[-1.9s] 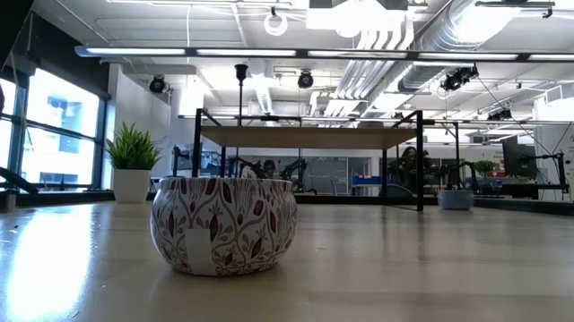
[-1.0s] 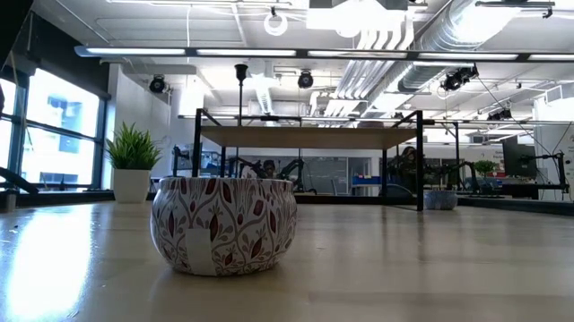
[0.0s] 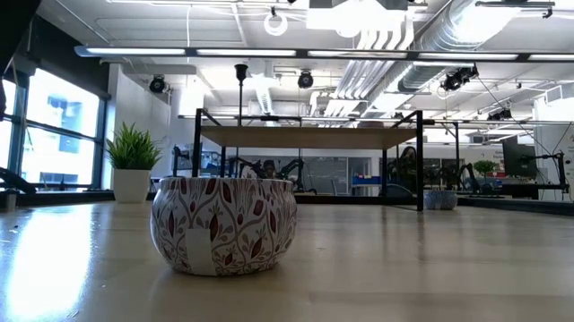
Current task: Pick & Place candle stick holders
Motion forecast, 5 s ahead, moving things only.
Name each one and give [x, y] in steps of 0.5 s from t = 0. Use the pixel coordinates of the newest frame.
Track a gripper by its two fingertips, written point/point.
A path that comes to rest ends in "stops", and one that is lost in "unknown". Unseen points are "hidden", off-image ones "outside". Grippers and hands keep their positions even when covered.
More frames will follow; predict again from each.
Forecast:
robot's left gripper: [292, 4]/outside [272, 35]/[261, 21] [268, 39]/[257, 24] [267, 44]/[258, 30] [261, 46]/[252, 33] [262, 45]/[251, 30] [262, 45]/[252, 30] [261, 45]/[252, 30] [262, 45]/[253, 30] stops
robot's right gripper: outside outside/[419, 4] outside outside outside outside outside outside outside outside outside

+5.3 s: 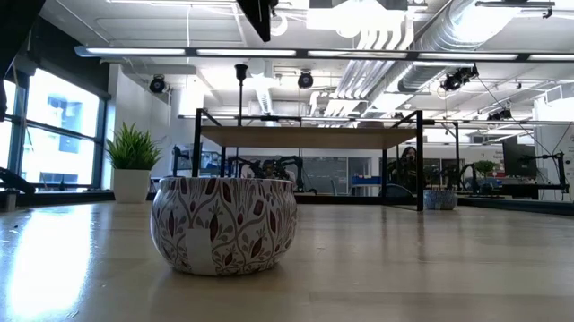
black candlestick holder: hidden hidden hidden hidden hidden [443, 89] [399, 82] [372, 60] [345, 37] [328, 24] [328, 26]
robot's left gripper: [265, 43]/[256, 27] [265, 43]/[256, 26] [265, 41]/[255, 22] [266, 41]/[258, 21] [267, 41]/[264, 19] [290, 32]/outside [344, 28]/outside [366, 13]/outside [367, 14]/outside [358, 24]/[361, 7] [357, 18]/[357, 17]
robot's right gripper: outside outside outside outside outside/[525, 2] [447, 27]/[447, 36] [426, 33]/[424, 39] outside outside stops

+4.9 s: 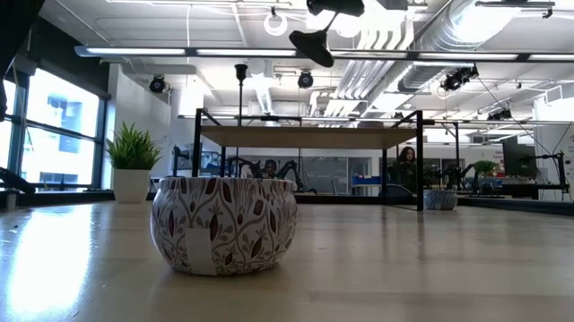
black candlestick holder: [328, 25] [325, 29] [322, 31] [318, 20] [300, 9] [290, 6] [292, 7] [300, 16] [295, 35] [284, 29] [272, 23]
robot's left gripper: [359, 18]/[359, 14] [355, 20]/[355, 20] [350, 24]/[350, 24] [343, 20]/[343, 20] outside outside outside [311, 15]/[311, 14] [306, 39]/[306, 39] [303, 49]/[303, 49] [300, 38]/[300, 38]

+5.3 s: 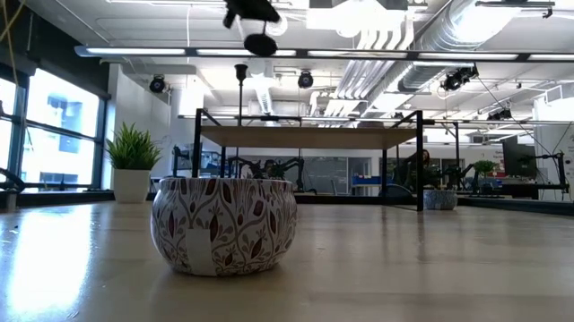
black candlestick holder: [265, 20] [244, 21] [222, 22] [217, 34] [232, 54] [239, 66] [246, 77] [256, 88] [258, 92] stops
robot's left gripper: [280, 22]/[280, 22] outside outside [234, 21]/[234, 21] [244, 53]/[244, 52] [255, 72]/[255, 71] [259, 81]/[260, 81] [267, 92]/[268, 92] [269, 98]/[269, 98] [271, 96]/[271, 96] [273, 94]/[273, 94]

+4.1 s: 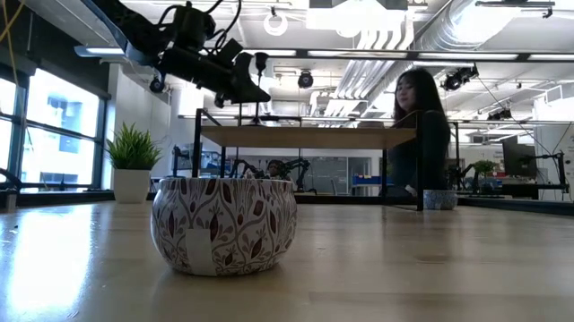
robot's left gripper: [269, 98]/[269, 98] [271, 96]/[271, 96] [272, 95]/[272, 95] [268, 100]/[271, 97] [269, 100]/[273, 96] [267, 102]/[274, 94] [266, 104]/[274, 94] [255, 94]/[263, 83] [239, 64]/[241, 48] [223, 25]/outside [221, 33]/[219, 3]

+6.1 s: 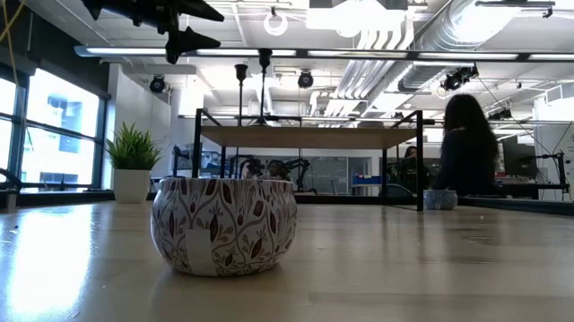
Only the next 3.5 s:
robot's left gripper: [221, 43]/[224, 19] [220, 44]/[223, 20] [220, 44]/[224, 20] [220, 46]/[224, 22] [219, 48]/[223, 25] [219, 48]/[223, 25] [216, 54]/[220, 31] [216, 53]/[220, 30]
robot's right gripper: outside [457, 52]/[479, 59] [456, 107]/[479, 112] [445, 146]/[470, 152] [444, 168]/[471, 171] [441, 178]/[470, 180] [444, 186]/[473, 188] [445, 186]/[471, 187]

